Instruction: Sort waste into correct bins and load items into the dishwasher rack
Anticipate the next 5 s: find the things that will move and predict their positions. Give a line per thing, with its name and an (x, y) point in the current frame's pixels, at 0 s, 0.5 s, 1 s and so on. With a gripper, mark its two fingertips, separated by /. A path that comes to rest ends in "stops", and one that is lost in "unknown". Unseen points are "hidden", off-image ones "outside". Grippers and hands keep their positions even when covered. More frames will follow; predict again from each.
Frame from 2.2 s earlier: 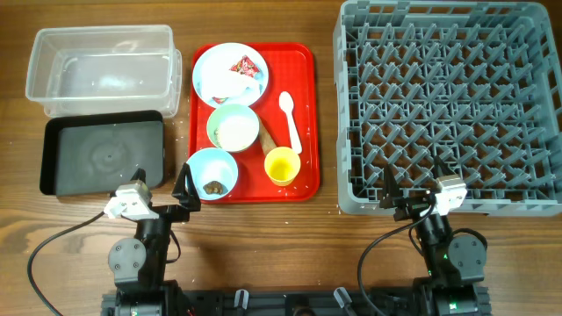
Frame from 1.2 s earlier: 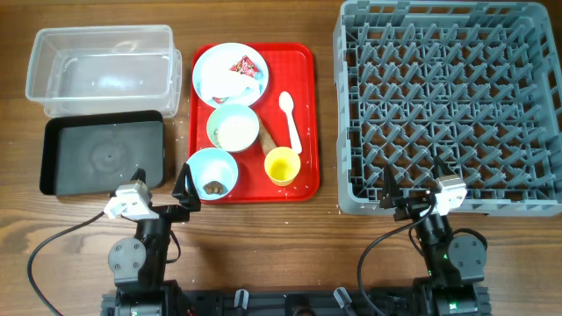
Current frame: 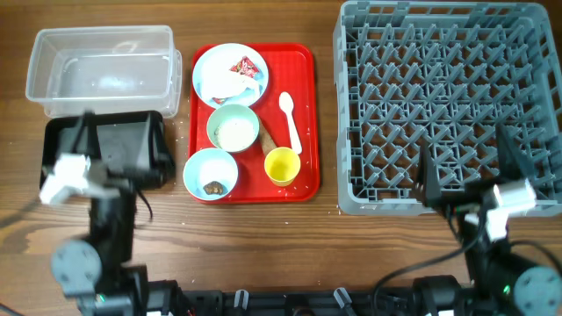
crumpled white napkin: (229, 84) (229, 84) (210, 60) (191, 35) (113, 57) (111, 77) (114, 78) stops
red wrapper: (243, 69) (243, 69) hidden hidden (117, 63) (114, 69) stops
light blue bowl: (211, 174) (211, 174) (211, 174) (211, 174) (211, 174) (211, 174) (208, 176) (148, 157) (124, 132) (181, 156) (212, 177)
brown food scrap: (213, 188) (213, 188) (213, 188) (213, 188) (213, 188) (213, 188) (208, 190) hidden (119, 170) stops
robot's left gripper: (92, 114)/(152, 118) (185, 29)/(225, 37) (216, 74)/(248, 84) (195, 24)/(195, 24) (94, 57)/(135, 43) (190, 134)/(235, 125) (234, 178)/(235, 177) (165, 137)/(165, 137) (104, 118)/(104, 118) (228, 163)/(228, 163) (238, 129)/(266, 133)
robot's right gripper: (424, 140)/(496, 124) (380, 68)/(429, 49) (369, 81)/(413, 74) (369, 82)/(413, 75) (369, 80)/(413, 74) (369, 81)/(413, 75) (368, 84)/(412, 78) (368, 81)/(412, 76) stops

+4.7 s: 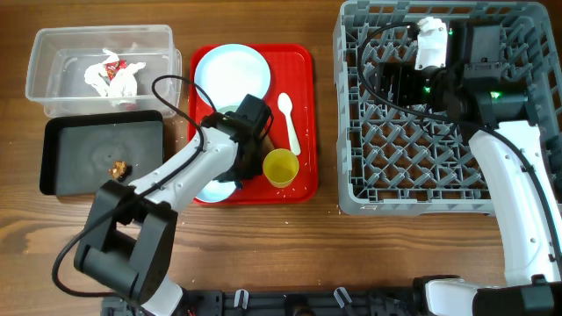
green bowl: (233, 130) hidden hidden hidden (115, 133) hidden hidden (224, 132) stops
yellow cup: (281, 168) (281, 168) (281, 168) (281, 168) (281, 168) (281, 168) (283, 169) (287, 162) (284, 111) (284, 82) (309, 71)
robot's left gripper: (232, 174)/(245, 173) (246, 141)/(260, 148) (251, 105)/(251, 105) (125, 116)/(125, 116) (100, 115)/(100, 114) (227, 103)/(227, 103) (230, 131)/(257, 141) (267, 174)/(282, 174) (273, 94)/(273, 94) (281, 84)/(281, 84) (291, 89)/(293, 90)
robot's right gripper: (368, 76)/(412, 73) (368, 80)/(412, 76) (368, 80)/(412, 76) (366, 77)/(408, 75) (365, 77)/(407, 76) (365, 81)/(407, 80) (365, 84)/(407, 83) (365, 84)/(407, 83) (334, 77)/(362, 66) (299, 105)/(296, 71) (297, 91)/(298, 69)

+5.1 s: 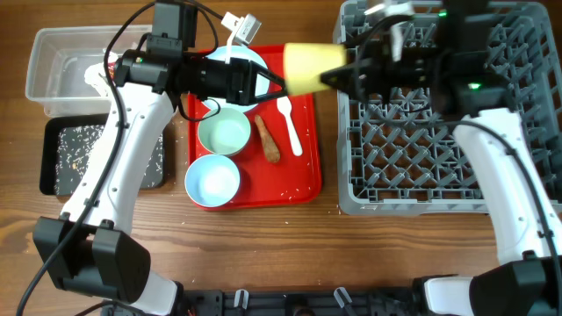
yellow cup: (314, 68) (385, 143) (376, 154) (371, 161) stops
white plastic spoon: (290, 124) (290, 124) (290, 124) (290, 124) (290, 124) (290, 124) (290, 124) (290, 124) (300, 121) (326, 114) (352, 106)
carrot: (268, 140) (268, 140) (268, 140) (268, 140) (268, 140) hidden hidden hidden (109, 149) stops
robot's left gripper: (290, 89)/(293, 90) (256, 88)/(268, 89) (236, 93)/(254, 94) (257, 120)/(273, 118) (265, 154)/(268, 153) (110, 128)/(113, 123) (114, 162)/(121, 139) (66, 129)/(90, 86) (81, 140)/(109, 97) stops
robot's right gripper: (321, 76)/(324, 57) (380, 133)/(406, 137) (360, 140)/(403, 142) (345, 72)/(386, 77) (362, 71)/(404, 77) (362, 69)/(404, 75) (353, 64)/(398, 69) (276, 116)/(299, 110) (282, 118)/(288, 116) (295, 120)/(298, 119) (364, 74)/(368, 74)

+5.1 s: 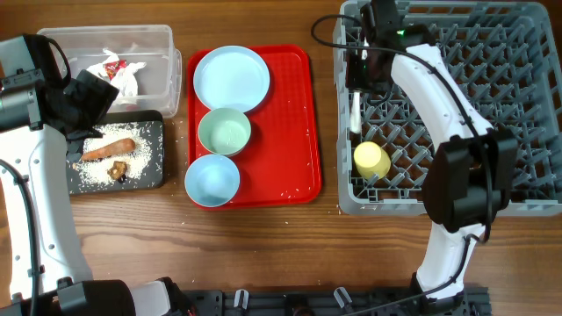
green bowl: (224, 132) (224, 132) (224, 132) (268, 74) hidden (376, 30) hidden hidden hidden hidden hidden
light blue bowl: (212, 181) (212, 181) (212, 181) (212, 181) (212, 181) (212, 181) (240, 160) (292, 120) (344, 80) (353, 91) (359, 106)
white plastic spoon: (356, 105) (350, 115) (350, 116) (350, 116) (350, 116) (350, 116) (350, 116) (350, 116) (350, 116) hidden hidden
robot's right gripper: (357, 83)/(365, 84) (289, 68)/(324, 67) (247, 129)/(261, 129) (289, 85)/(289, 85) outside (401, 17)/(401, 17) (316, 43)/(351, 24) (239, 171)/(244, 170) (370, 81)/(370, 81) (413, 85)/(413, 85) (350, 109)/(382, 83)

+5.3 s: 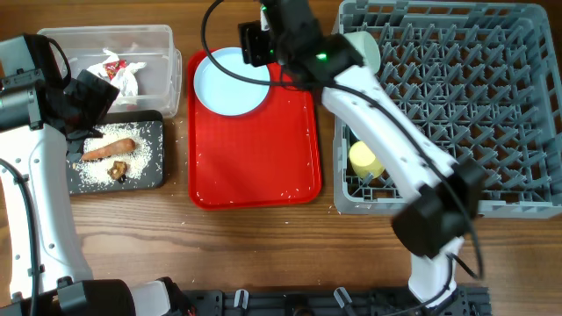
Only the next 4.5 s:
light blue plate: (231, 81) (276, 47) (337, 24) (416, 72) (416, 77) stops
robot's left gripper: (82, 140)/(109, 97) (82, 140)/(109, 97) (82, 140)/(110, 97) (82, 140)/(110, 97) (82, 140)/(110, 97) (82, 140)/(110, 97) (82, 140)/(110, 97) (75, 159)/(108, 116) (129, 158)/(177, 157) (138, 168)/(183, 166)
robot's right gripper: (241, 35)/(272, 28) (259, 95)/(263, 95) (464, 13)/(464, 13) (456, 39)/(456, 39) (395, 46)/(456, 20) (397, 63)/(456, 52) (394, 163)/(442, 156) stops

